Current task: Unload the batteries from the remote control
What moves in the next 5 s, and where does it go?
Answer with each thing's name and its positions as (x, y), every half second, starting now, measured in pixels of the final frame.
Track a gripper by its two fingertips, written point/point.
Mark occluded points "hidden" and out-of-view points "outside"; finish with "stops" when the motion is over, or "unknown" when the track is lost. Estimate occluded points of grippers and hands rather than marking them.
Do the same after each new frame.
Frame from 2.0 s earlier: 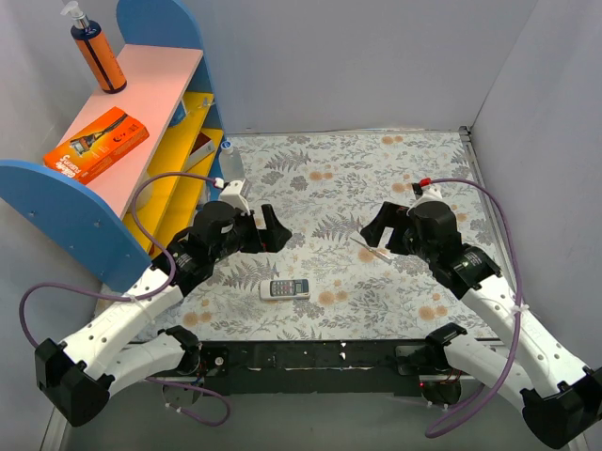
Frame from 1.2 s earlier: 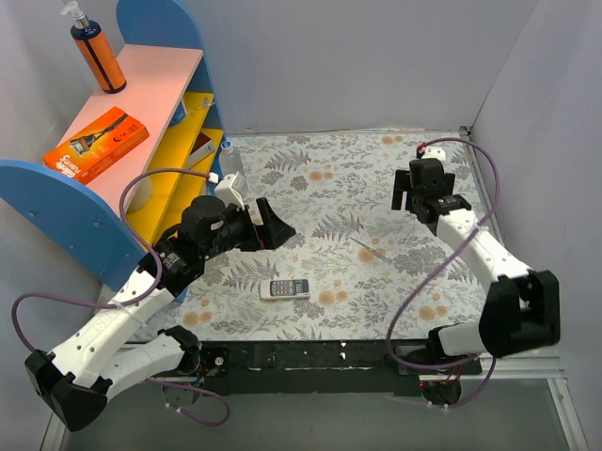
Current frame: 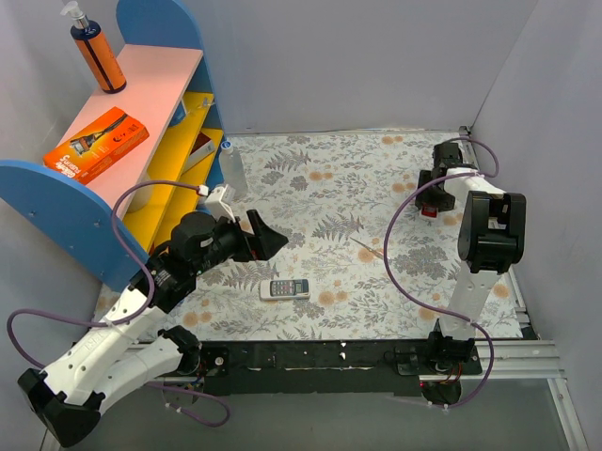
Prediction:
white remote with red face: (429, 202) (415, 208) (365, 203) (330, 212) (328, 212) (326, 214) (324, 222) (311, 241) (313, 242) (320, 237) (331, 234)
white battery cover with label: hidden hidden hidden hidden hidden hidden hidden (311, 228) (316, 224) (323, 218) (334, 214)
robot's left gripper: (259, 237)/(286, 237) (256, 236)/(284, 237) (274, 233)/(300, 232) (300, 221)/(321, 219) (315, 211)/(329, 212) (324, 211)/(332, 213) (323, 219)/(331, 219) (305, 239)/(320, 240) (301, 248)/(317, 250) (299, 245)/(320, 248) (305, 242)/(326, 244)
robot's right gripper: (422, 208)/(439, 210) (406, 212)/(423, 215) (368, 209)/(377, 213) (335, 224)/(337, 220) (334, 225)/(332, 220) (331, 227)/(328, 222) (330, 233)/(329, 228) (335, 205)/(347, 203) (306, 225)/(320, 225) (309, 226)/(311, 225) (340, 212)/(342, 211)

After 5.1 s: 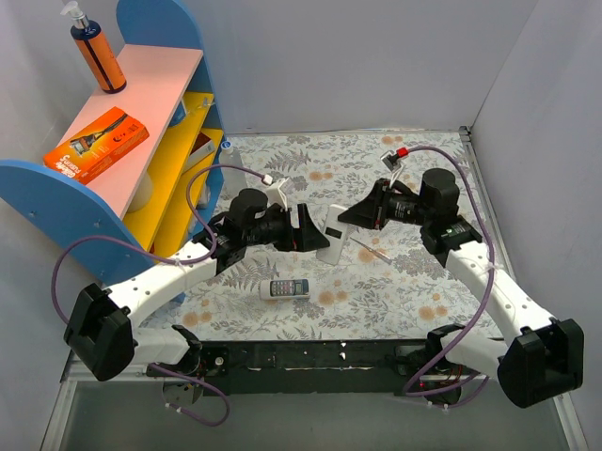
white remote with red face: (333, 234) (332, 234) (330, 236) (322, 245) (317, 255) (316, 260) (316, 265) (315, 266) (314, 267) (316, 266) (318, 262)
white battery cover with label: (338, 213) (337, 212) (337, 214) (328, 225) (322, 236) (322, 241) (321, 245) (320, 246) (320, 247) (322, 247) (324, 243)
robot's left gripper: (309, 241)/(329, 242) (329, 247)/(332, 246) (329, 252)/(329, 252) (321, 260)/(323, 259) (315, 271)/(318, 270) (316, 274)/(318, 272) (315, 280)/(317, 278) (313, 283)/(316, 281) (313, 282)/(315, 281) (314, 282)/(316, 280) (318, 277)/(321, 275)
robot's right gripper: (339, 214)/(341, 213) (340, 210)/(340, 208) (337, 217)/(338, 216) (333, 225)/(341, 220) (326, 240)/(332, 233) (318, 248)/(321, 241) (320, 250)/(321, 247) (321, 248)/(322, 247) (321, 244)/(322, 242) (327, 236)/(328, 235) (326, 240)/(333, 233)

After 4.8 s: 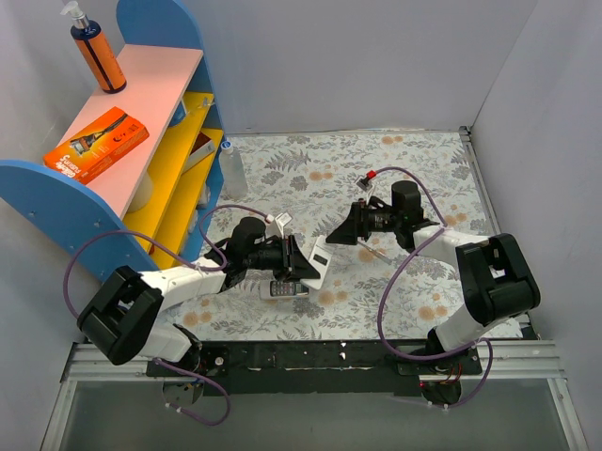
white remote with red face: (318, 262) (319, 260) (320, 262) (319, 263) (318, 262) (319, 263) (323, 254) (327, 253) (326, 256) stops
white battery cover with label: (324, 243) (325, 241) (325, 244) (325, 244) hidden hidden (341, 239) (343, 237) hidden hidden hidden
robot's left gripper: (317, 277)/(320, 275) (319, 275)/(322, 274) (319, 278)/(322, 276) (319, 278)/(321, 276) (317, 278)/(320, 276) (317, 279)/(320, 277) (322, 265)/(325, 263) (326, 264)/(332, 260) (320, 267)/(336, 257) (316, 264)/(335, 255) (312, 265)/(330, 256)
robot's right gripper: (326, 238)/(333, 233) (326, 238)/(331, 230) (324, 245)/(329, 236) (324, 246)/(329, 238) (326, 244)/(330, 240) (331, 236)/(335, 234) (341, 229)/(351, 229) (347, 230)/(358, 229) (348, 233)/(360, 232) (348, 233)/(360, 231) (342, 237)/(354, 234)

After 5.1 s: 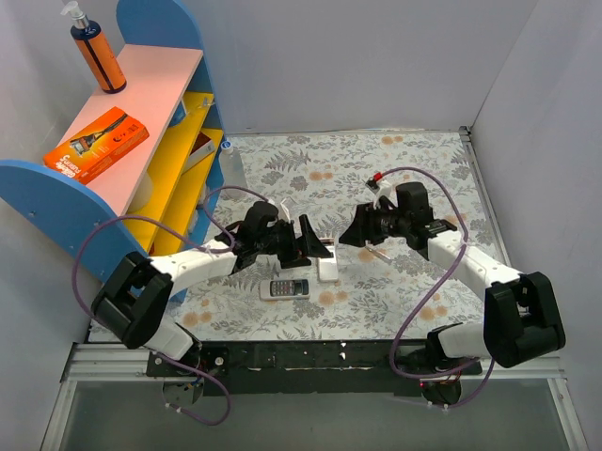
white remote with grey keypad: (284, 288) (284, 288) (284, 288) (284, 288) (283, 289) (286, 286) (290, 276) stops
robot's left gripper: (311, 262)/(330, 254) (282, 251)/(308, 242) (262, 253)/(290, 241) (257, 259)/(285, 247) (256, 263)/(284, 251) (255, 265)/(284, 253) (261, 271)/(289, 258) (254, 273)/(282, 257) stops
robot's right gripper: (339, 239)/(351, 235) (311, 280)/(319, 264) (300, 290)/(305, 269) (298, 298)/(301, 277) (295, 300)/(298, 278) (296, 295)/(300, 277) (302, 268)/(304, 263) (301, 287)/(304, 265) (299, 286)/(300, 265) stops

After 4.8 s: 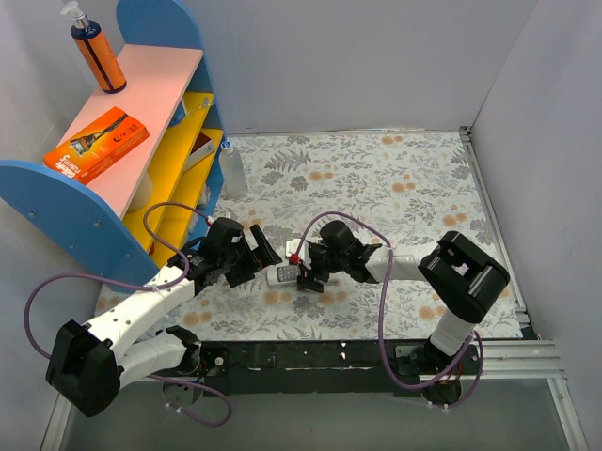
white remote with grey keypad: (291, 274) (288, 280) (289, 280) (293, 281) (294, 280) (294, 279) (298, 277) (293, 285) (294, 288) (298, 285) (308, 259)
robot's left gripper: (253, 275)/(280, 259) (253, 279)/(280, 263) (252, 283)/(279, 266) (256, 285)/(281, 268) (261, 284)/(286, 266) (267, 279)/(286, 263) (281, 266)/(285, 263) (277, 271)/(281, 268) (276, 272)/(279, 268) (272, 275)/(284, 259) (266, 260)/(287, 247)
robot's right gripper: (297, 286)/(298, 262) (297, 294)/(297, 273) (294, 289)/(297, 271) (299, 291)/(304, 274) (298, 284)/(306, 269) (294, 284)/(300, 269) (298, 288)/(306, 274) (295, 293)/(304, 270) (295, 297)/(302, 280) (301, 283)/(304, 278) (311, 270)/(314, 266)

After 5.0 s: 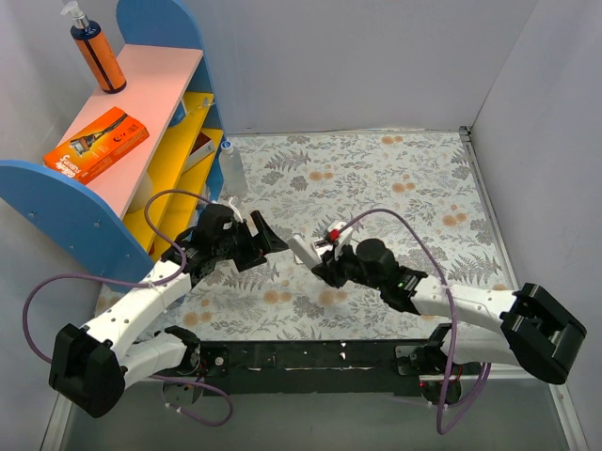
white remote with grey keypad: (309, 257) (317, 256) (319, 260) (318, 268) (319, 272) (322, 276) (327, 279) (337, 273) (338, 272) (319, 291) (317, 299)
plain white battery cover: (297, 244) (305, 241) (308, 244) (307, 253) (307, 257) (305, 256) (302, 254) (302, 254) hidden (283, 260) (283, 260)
robot's left gripper: (266, 259)/(287, 246) (280, 251)/(299, 246) (285, 253)/(303, 253) (292, 253)/(306, 255) (299, 255)/(303, 256) (298, 257)/(302, 258) (297, 256)/(299, 257) (295, 254)/(296, 254) (280, 261)/(282, 261) (272, 260)/(284, 259) (263, 244)/(290, 241)
robot's right gripper: (312, 268)/(316, 264) (321, 271)/(323, 269) (323, 271)/(324, 270) (323, 278)/(324, 277) (324, 282)/(324, 281) (326, 287)/(327, 286) (331, 290)/(332, 290) (339, 287)/(341, 286) (346, 275)/(349, 275) (326, 297)/(328, 296) (326, 310)/(327, 308)

